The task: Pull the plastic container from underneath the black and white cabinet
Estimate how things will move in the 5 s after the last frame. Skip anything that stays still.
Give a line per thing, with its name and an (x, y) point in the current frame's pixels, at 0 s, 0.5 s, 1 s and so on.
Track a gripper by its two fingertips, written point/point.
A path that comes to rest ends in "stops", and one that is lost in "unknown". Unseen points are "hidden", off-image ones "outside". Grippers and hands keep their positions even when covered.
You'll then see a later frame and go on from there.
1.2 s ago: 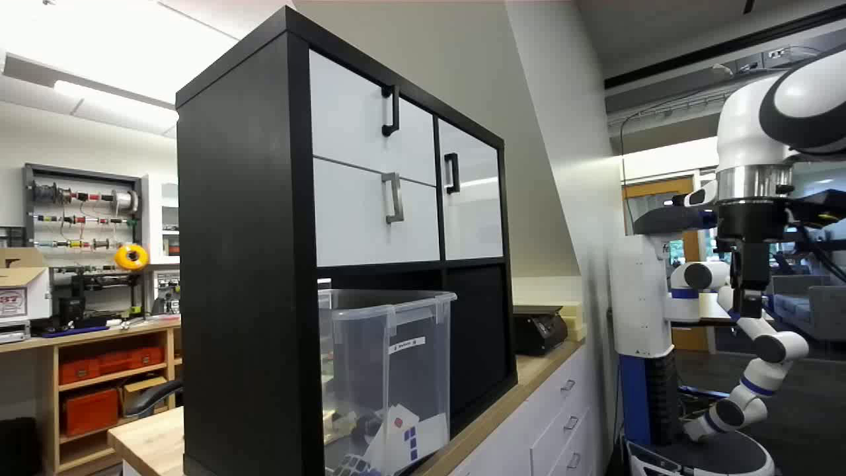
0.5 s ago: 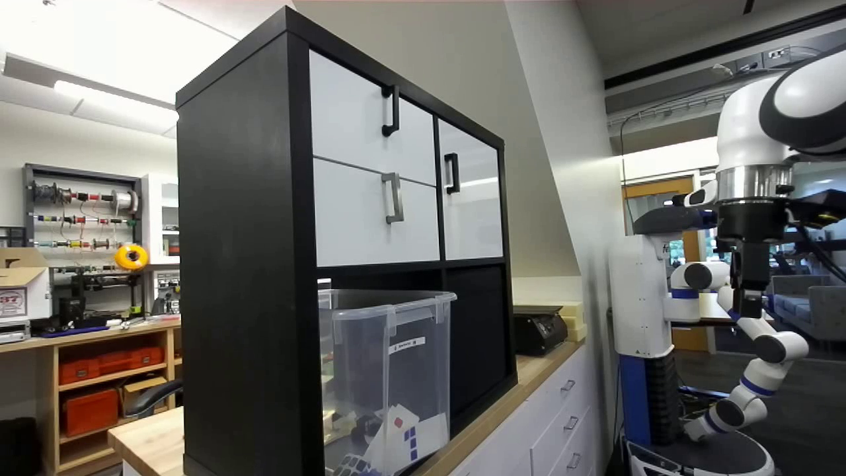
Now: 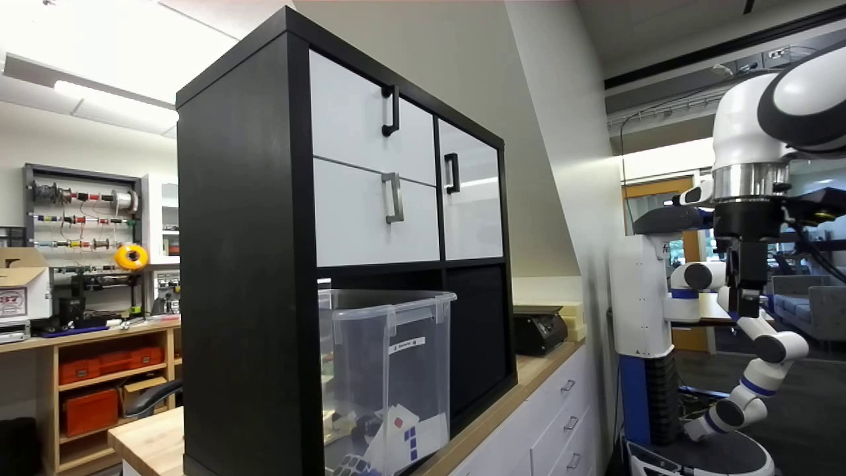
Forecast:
gripper: (735, 310)/(746, 316) (704, 307)/(722, 318) (664, 326)/(692, 342) (599, 326)/(623, 346) (547, 317)/(561, 337) (545, 315)/(557, 335) (537, 316)/(550, 337) (498, 309)/(508, 333) (470, 301)/(480, 326) (444, 283)/(458, 311) (433, 288)/(452, 319)

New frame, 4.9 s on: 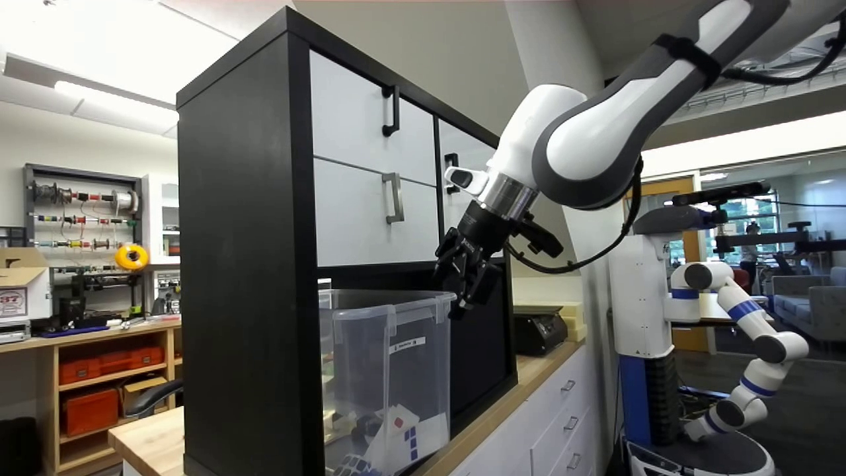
clear plastic container: (360, 381) (360, 381) (360, 381) (361, 381) (363, 382) (374, 384) (396, 388) (411, 390) stops
gripper: (434, 287)/(453, 317) (419, 290)/(439, 321) (403, 290)/(421, 321) (399, 312)/(412, 333) (400, 313)/(408, 326) (417, 314)/(428, 327) (452, 314)/(465, 328) (473, 307)/(495, 328) (486, 299)/(526, 330) (510, 288)/(546, 313) (531, 278)/(554, 296)

